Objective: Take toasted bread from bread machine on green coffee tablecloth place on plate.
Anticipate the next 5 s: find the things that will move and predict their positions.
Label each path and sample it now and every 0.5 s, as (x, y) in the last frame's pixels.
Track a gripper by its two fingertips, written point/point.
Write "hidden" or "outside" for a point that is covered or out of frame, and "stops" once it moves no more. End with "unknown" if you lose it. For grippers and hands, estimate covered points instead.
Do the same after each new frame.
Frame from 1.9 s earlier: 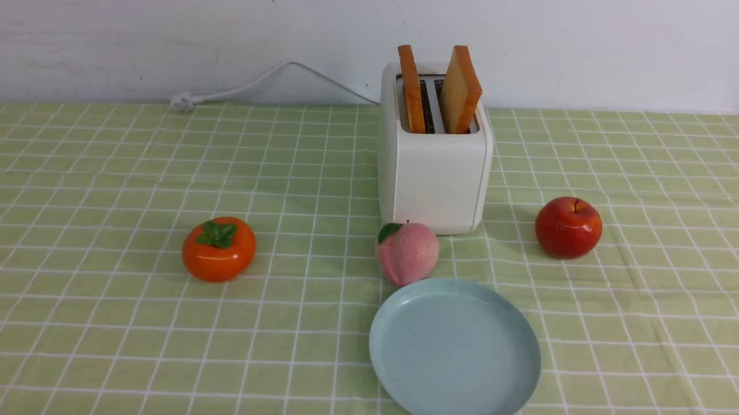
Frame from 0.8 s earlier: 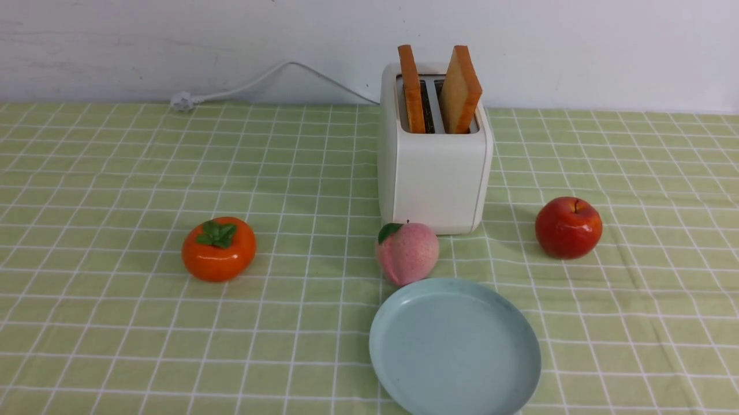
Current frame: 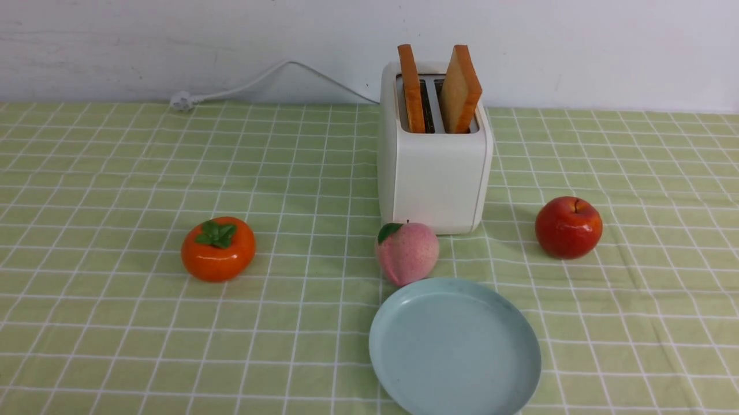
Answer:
toasted bread slice: (412, 93) (412, 93) (412, 93) (412, 93) (412, 93) (412, 93) (412, 93) (415, 93) (425, 76) (432, 0) (491, 122)
robot's left gripper: outside (3, 336)/(3, 336) (36, 293)/(36, 293) (61, 288)/(61, 288) (83, 280)/(83, 280) (226, 170)/(226, 170) (401, 114)/(403, 114) (404, 77)/(448, 82) (417, 78)/(427, 79) outside (462, 168)/(474, 169)
robot's right gripper: outside outside outside outside outside (727, 319)/(729, 319) outside outside outside outside outside

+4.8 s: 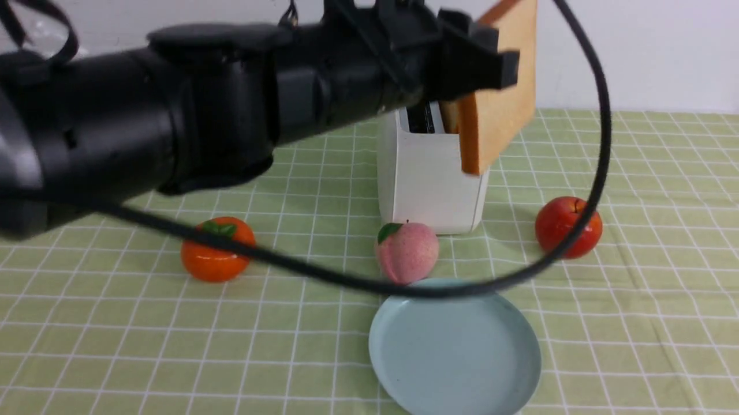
toasted bread slice: (499, 80) (480, 185) (461, 291) (450, 355) stops
toasted bread slice: (461, 93) (461, 93) (461, 93) (461, 93) (461, 93) (462, 93) (464, 85) (466, 72) (543, 68) (508, 225) (451, 314)
robot's left gripper: (474, 43)/(487, 44) (468, 297)/(479, 298) (435, 308)/(454, 309) (380, 241)/(441, 240) (319, 215)/(319, 215) (203, 345)/(203, 345) stops
robot's right gripper: outside outside outside outside (707, 251)/(709, 251) (515, 92)/(535, 93) (441, 93)/(478, 94) (454, 84)/(464, 85) outside (513, 242)/(523, 241) (438, 291)/(447, 292)

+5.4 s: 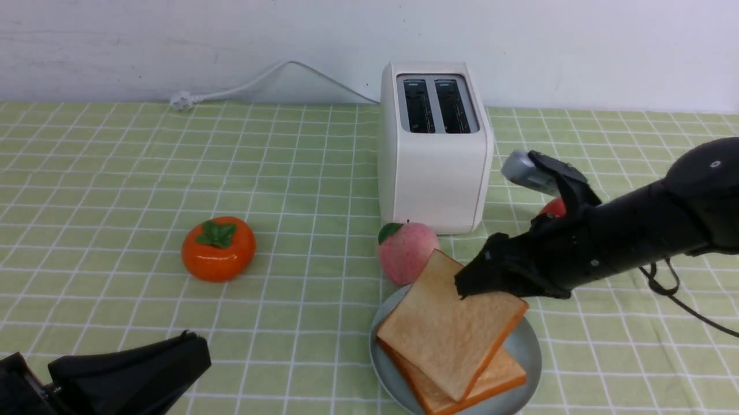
robot's left gripper: (201, 347)/(201, 347) (202, 343)/(202, 343) (102, 321)/(102, 321) (114, 347)/(114, 347) (113, 347)/(113, 347) (112, 346)/(113, 347) (111, 345)/(114, 347) (106, 343)/(110, 344) (164, 407)/(164, 407) (116, 374)/(116, 374) outside
robot's right gripper: (459, 285)/(491, 289) (664, 255)/(687, 252) outside outside outside outside stops

